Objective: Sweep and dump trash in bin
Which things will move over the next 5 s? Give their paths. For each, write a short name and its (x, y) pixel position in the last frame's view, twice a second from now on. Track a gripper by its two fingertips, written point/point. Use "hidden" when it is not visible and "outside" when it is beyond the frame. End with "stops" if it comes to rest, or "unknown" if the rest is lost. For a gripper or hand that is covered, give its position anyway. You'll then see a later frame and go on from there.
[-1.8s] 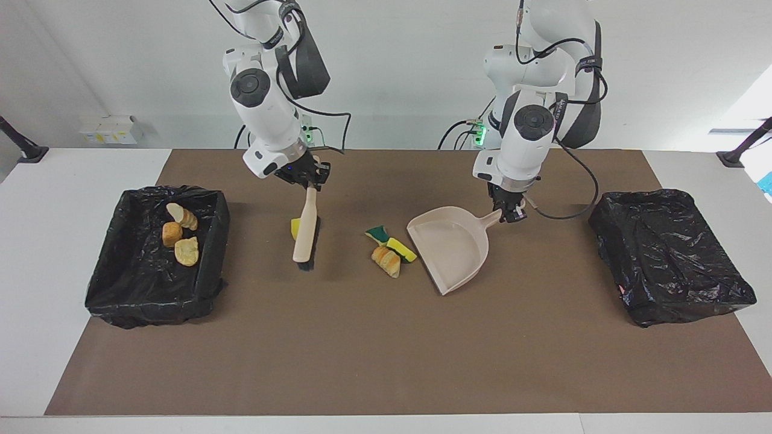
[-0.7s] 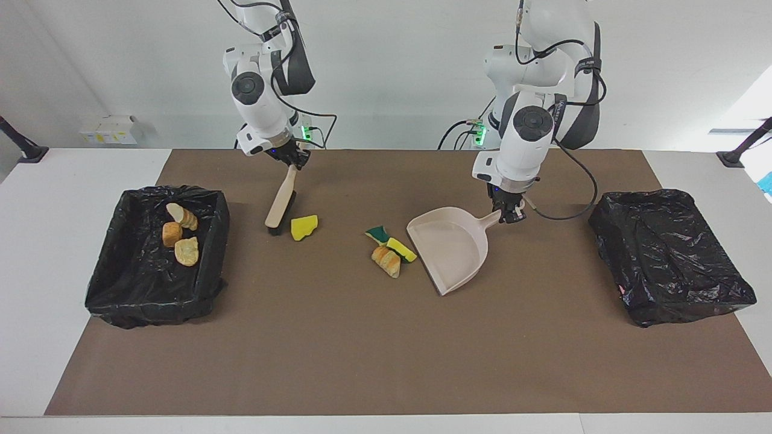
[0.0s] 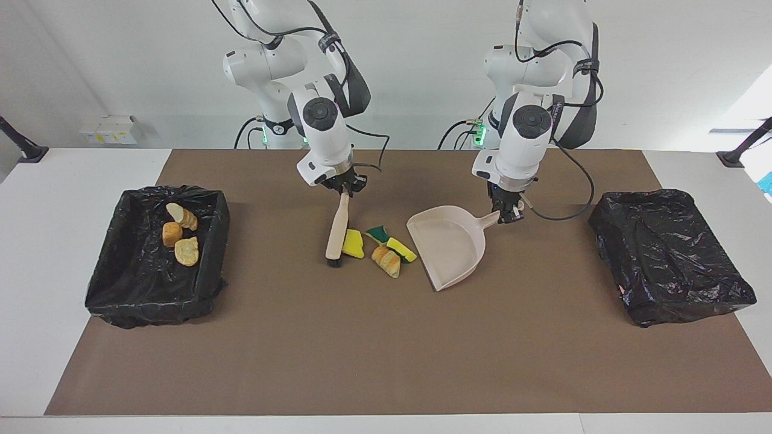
beige hand brush: (338, 227) (384, 231) (420, 225) (411, 217) (399, 204) (411, 191) (423, 184) (421, 178) stops
beige dustpan: (450, 244) (450, 244) (450, 244) (456, 251) (478, 263) (505, 267) (605, 254) (702, 238) (718, 210) (719, 199) (716, 203)
yellow sponge piece: (352, 244) (402, 248) (448, 239) (454, 246) (475, 259) (503, 265) (593, 252) (687, 236) (707, 208) (712, 195) (710, 200)
green-topped sponge piece: (378, 234) (405, 231) (440, 223) (444, 231) (462, 245) (484, 251) (566, 247) (658, 236) (678, 206) (684, 193) (683, 198)
larger yellow and green sponge piece: (401, 250) (422, 251) (458, 248) (470, 254) (497, 262) (527, 264) (613, 246) (703, 228) (725, 201) (733, 190) (736, 197)
bread piece: (386, 260) (412, 268) (434, 272) (448, 280) (484, 296) (521, 301) (628, 288) (733, 268) (745, 238) (744, 226) (697, 261)
robot's left gripper: (496, 214)/(501, 222) (495, 214)/(501, 223) (496, 214)/(502, 223) (499, 218)/(506, 227) (511, 223)/(520, 230) (544, 212)/(557, 217) (596, 193)/(609, 195) (676, 176)/(690, 177) (716, 146)/(731, 148) (726, 136)/(742, 138) (743, 143)/(760, 146)
robot's right gripper: (342, 194)/(351, 195) (380, 199)/(388, 199) (425, 193)/(433, 192) (399, 184)/(408, 183) (384, 174)/(393, 173) (416, 155)/(424, 154) (414, 159)/(425, 159) (397, 155)/(428, 155) (349, 158)/(384, 154) (269, 176)/(308, 166) (206, 180)/(249, 174)

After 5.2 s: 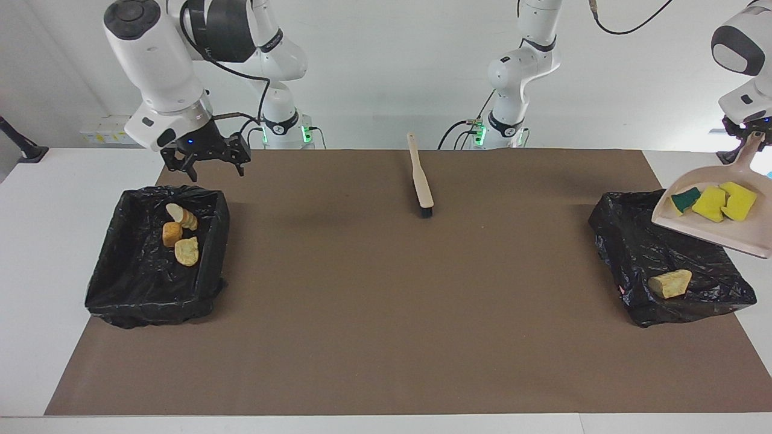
beige dustpan: (716, 206) (730, 211) (740, 224) (750, 232) (754, 235) (767, 226) (737, 221) (690, 227) (612, 245) (500, 271) (443, 286)
yellow sponge piece: (709, 204) (712, 212) (720, 226) (719, 235) (686, 249) (695, 253) (694, 253) (694, 253) hidden (694, 253) (694, 253)
green-topped sponge piece: (684, 201) (688, 210) (697, 223) (689, 237) (670, 254) (672, 256) (672, 256) (672, 256) hidden (672, 256) (672, 256)
larger yellow and green sponge piece: (737, 201) (741, 211) (749, 226) (748, 235) (713, 245) (719, 253) (713, 282) stops
robot's left gripper: (753, 144)/(770, 147) (771, 149)/outside outside outside outside outside outside (684, 160)/(703, 162) (568, 186)/(582, 187) (480, 215)/(493, 216) (428, 233)/(439, 234)
robot's right gripper: (187, 176)/(231, 174) (171, 158)/(215, 159) (175, 158)/(219, 158) (180, 158)/(223, 158) (183, 156)/(226, 156) (185, 156)/(229, 156) (192, 157)/(236, 156) stops

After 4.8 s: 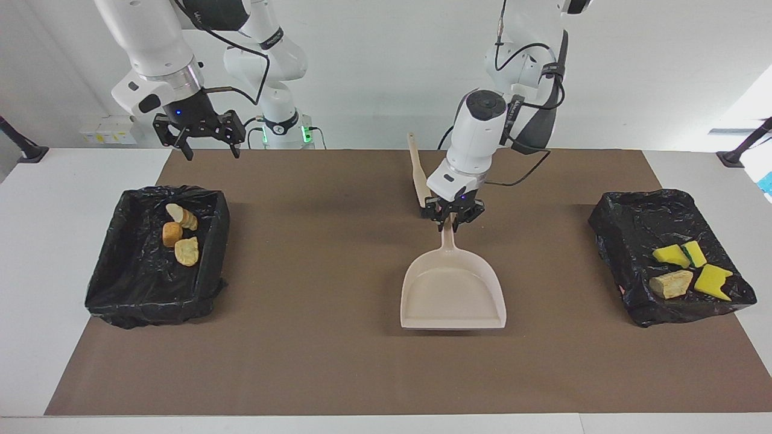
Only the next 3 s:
beige dustpan: (452, 286) (425, 286) stops
robot's left gripper: (436, 231)/(448, 232) (423, 232)/(435, 233) (421, 233)/(432, 234) (414, 231)/(431, 232) (436, 233)/(469, 232) (510, 215)/(545, 215) (559, 201)/(594, 205)

